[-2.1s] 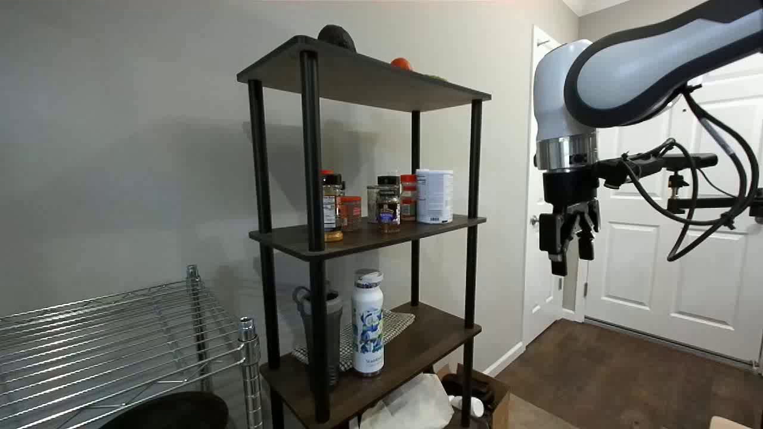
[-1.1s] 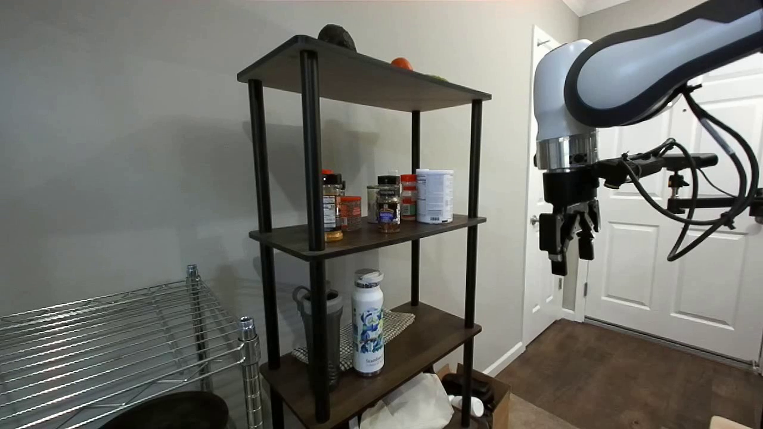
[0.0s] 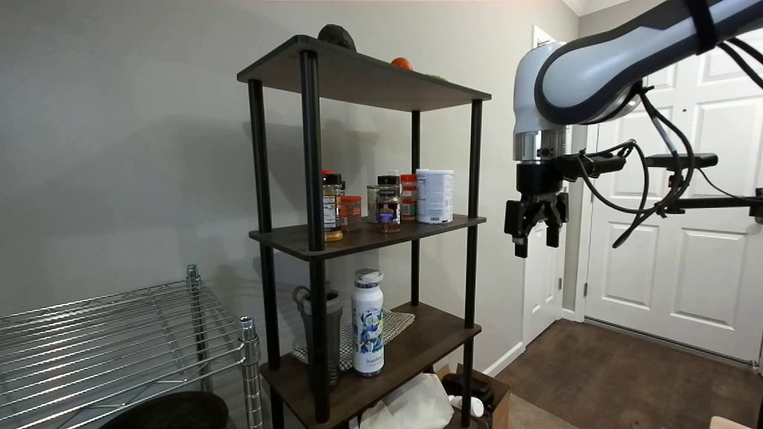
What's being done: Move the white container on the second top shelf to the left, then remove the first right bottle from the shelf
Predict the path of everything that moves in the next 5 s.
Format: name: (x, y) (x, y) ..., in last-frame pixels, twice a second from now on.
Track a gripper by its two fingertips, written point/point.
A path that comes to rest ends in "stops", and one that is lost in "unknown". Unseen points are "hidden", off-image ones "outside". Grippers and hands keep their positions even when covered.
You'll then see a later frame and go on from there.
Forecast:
gripper: (553, 247)/(523, 257) (525, 234)/(495, 242) (515, 233)/(484, 241) (493, 222)/(462, 227) (467, 204)/(435, 204) (449, 191)/(416, 187) (457, 184)/(423, 180) (454, 177)/(421, 172) (452, 172)/(419, 164) (452, 165)/(423, 153) (458, 166)/(430, 152)

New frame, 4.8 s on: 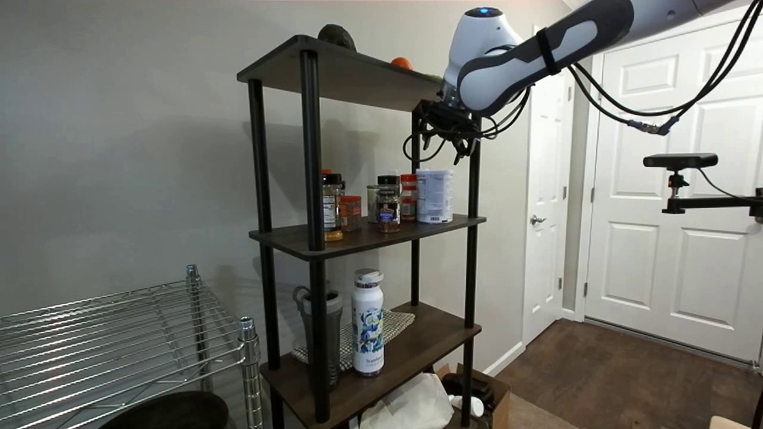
gripper: (455, 163)/(428, 150) (456, 177)/(430, 163) (457, 183)/(433, 169) (460, 184)/(438, 168) (460, 184)/(440, 167) (464, 185)/(445, 169) (465, 187)/(446, 171) (463, 188)/(447, 171) (462, 187)/(447, 169) (462, 190)/(448, 172) (459, 196)/(445, 179)

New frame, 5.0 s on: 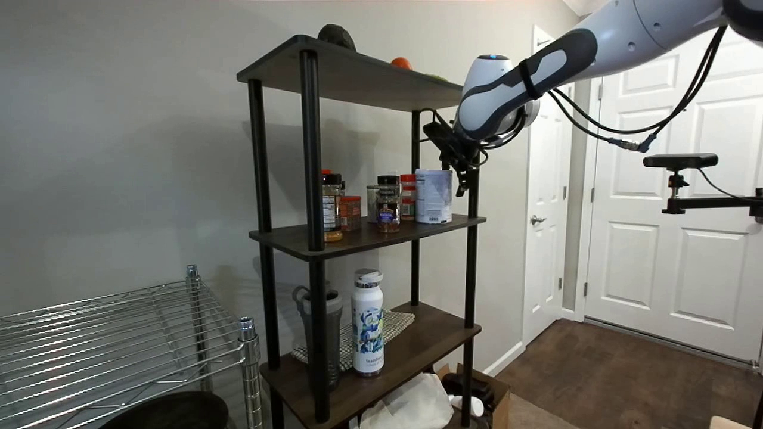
white cylindrical container: (433, 197) (430, 197) (427, 198) (423, 199) (417, 200) (410, 200) stops
gripper: (459, 196)/(445, 179) (457, 200)/(441, 183) (455, 201)/(438, 183) (453, 201)/(434, 184) (449, 202)/(429, 184) (441, 203)/(420, 185) (436, 203)/(415, 185) (443, 202)/(422, 183) (456, 200)/(436, 182) (459, 196)/(435, 180) (467, 195)/(438, 182)

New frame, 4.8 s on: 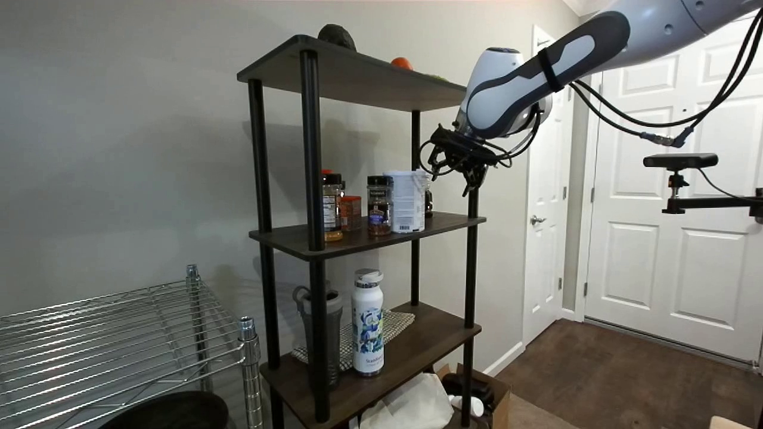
gripper: (464, 195)/(436, 181) (467, 198)/(439, 182) (462, 199)/(439, 179) (457, 197)/(438, 176) (454, 197)/(438, 176) (449, 192)/(437, 174) (444, 181)/(436, 167) (435, 169)/(433, 158) (417, 170)/(425, 161) (416, 175)/(429, 168) (414, 178)/(428, 173)

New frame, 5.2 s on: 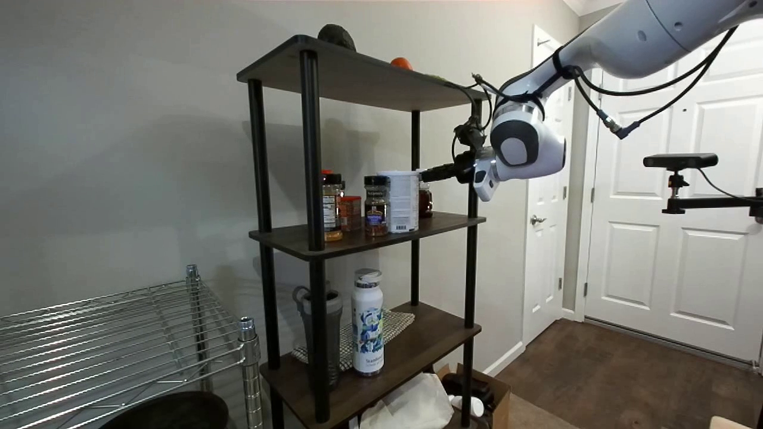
gripper: (412, 178)/(427, 174) (416, 184)/(431, 180) (427, 181)/(443, 178) (417, 175)/(433, 172) (409, 175)/(428, 173) (409, 180)/(430, 178) stops

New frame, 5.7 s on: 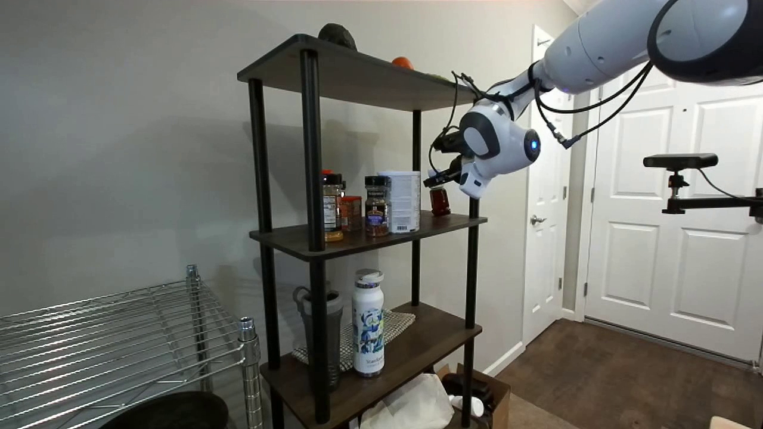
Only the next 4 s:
amber bottle with white cap: (438, 193) (442, 190) (446, 186) (449, 183) (445, 180) (439, 174) (433, 178) (426, 185) (421, 191)
gripper: (425, 184)/(437, 179) (430, 186)/(440, 179) (439, 185)/(448, 176) (433, 176)/(441, 165) (430, 176)/(436, 163) (426, 168)/(433, 157) (416, 172)/(423, 164) (405, 181)/(412, 173) (409, 183)/(416, 176)

